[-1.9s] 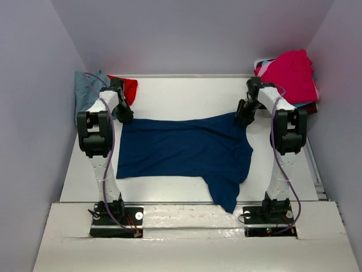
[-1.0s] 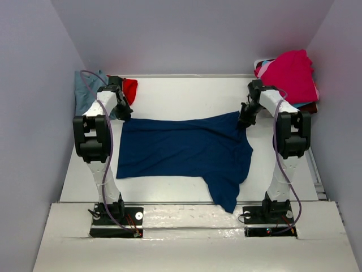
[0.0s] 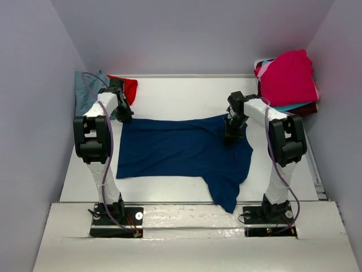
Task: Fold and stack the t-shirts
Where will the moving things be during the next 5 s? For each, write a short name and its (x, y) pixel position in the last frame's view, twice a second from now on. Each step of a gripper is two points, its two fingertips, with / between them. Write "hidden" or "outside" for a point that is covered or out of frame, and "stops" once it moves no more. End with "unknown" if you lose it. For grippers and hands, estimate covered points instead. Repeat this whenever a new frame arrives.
robot's left gripper: (130, 122)/(130, 122) (130, 123)/(130, 123) (130, 123)/(130, 123) (130, 123)/(130, 123) (130, 123)/(130, 123) (130, 123)/(130, 123) (130, 123)/(130, 123) (130, 123)/(130, 123) (130, 123)/(130, 123) (128, 123)/(131, 122) (126, 115)/(129, 114)
robot's right gripper: (224, 145)/(227, 146) (227, 152)/(232, 153) (222, 130)/(228, 131) (222, 121)/(227, 122) (228, 129)/(233, 131) (229, 132)/(231, 133) (230, 130)/(230, 130) (226, 145)/(226, 145) (219, 154)/(220, 154) (212, 138)/(222, 140) (215, 128)/(221, 130)

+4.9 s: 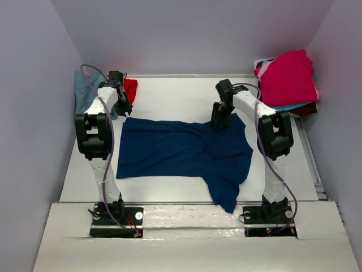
robot's left gripper: (126, 116)/(129, 114) (125, 116)/(129, 115) (124, 116)/(128, 115) (124, 120)/(128, 118) (126, 119)/(130, 118) (129, 119)/(129, 119) (128, 116)/(128, 116) (132, 121)/(132, 121) (135, 133)/(135, 133) (135, 136)/(135, 136) (127, 135)/(127, 135)
robot's right gripper: (212, 128)/(219, 130) (223, 119)/(228, 121) (223, 123)/(228, 125) stops

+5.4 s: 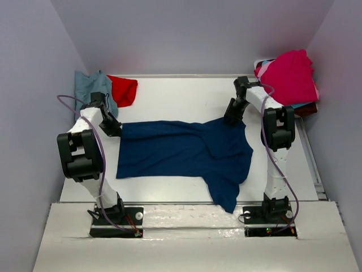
dark blue t-shirt: (191, 153) (191, 153) (191, 153) (191, 153) (191, 153) (191, 153) (191, 152) (189, 147) (190, 140) (190, 134) (190, 134)
robot's left gripper: (121, 135)/(121, 135) (118, 134)/(118, 134) (118, 135)/(121, 132) (118, 121)/(122, 119) (133, 124)/(136, 122) (132, 133)/(136, 131) (132, 130)/(136, 127) (131, 124)/(137, 121) (130, 118)/(139, 114) (130, 107)/(139, 103) (130, 98)/(139, 93)
robot's right gripper: (225, 123)/(230, 125) (226, 123)/(231, 125) (226, 123)/(231, 125) (225, 123)/(231, 126) (225, 123)/(232, 126) (226, 123)/(233, 126) (226, 121)/(233, 124) (226, 118)/(233, 121) (225, 111)/(232, 116) (224, 102)/(232, 107) (225, 92)/(234, 98)

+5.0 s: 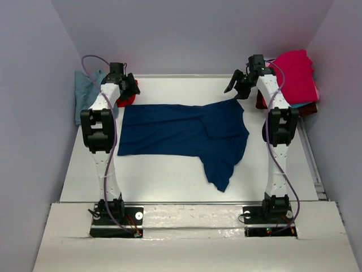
robot's left gripper: (130, 98)/(139, 93) (129, 101)/(139, 97) (130, 112)/(140, 108) stops
robot's right gripper: (225, 92)/(234, 98) (230, 118)/(239, 123) (232, 130)/(241, 135) (234, 135)/(238, 137) (234, 129)/(238, 131) (235, 130)/(239, 132) (237, 135)/(241, 137) (236, 135)/(240, 137) (235, 130)/(240, 132) (235, 131)/(240, 133) (235, 133)/(240, 135)

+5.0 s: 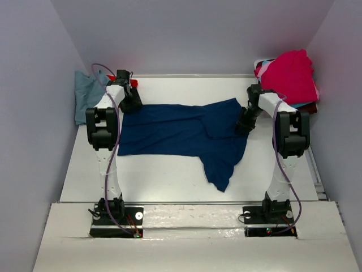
robot's right gripper: (235, 133)/(240, 135) (235, 135)/(239, 136) (237, 136)/(237, 136) (237, 135)/(237, 135) (241, 132)/(241, 132) (244, 134)/(244, 134) (239, 131)/(248, 135) (234, 111)/(238, 114) (219, 107)/(219, 107) (221, 106)/(221, 106) (232, 106)/(232, 106)

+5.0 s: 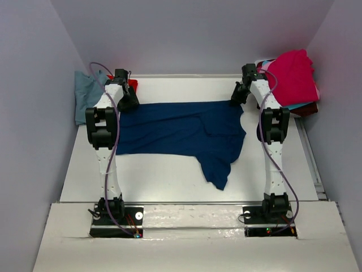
dark blue t-shirt: (188, 133) (188, 133) (186, 133) (186, 133) (186, 133) (186, 133) (188, 134) (196, 133) (196, 131) (195, 129) (194, 128)
robot's left gripper: (126, 112)/(136, 109) (126, 112)/(136, 109) (125, 112)/(136, 108) (123, 100)/(137, 95) (125, 111)/(138, 107) (126, 111)/(139, 108) (127, 114)/(140, 111) (139, 113)/(152, 111) (141, 111)/(154, 109) (134, 109)/(147, 107) (135, 108)/(148, 105)
robot's right gripper: (232, 106)/(232, 106) (234, 106)/(235, 106) (231, 107)/(239, 111) (227, 108)/(236, 111) (220, 118)/(227, 120) (218, 122)/(224, 124) (219, 121)/(226, 123) (230, 119)/(237, 122) (231, 115)/(238, 118) (229, 113)/(237, 117) (227, 111)/(237, 116)

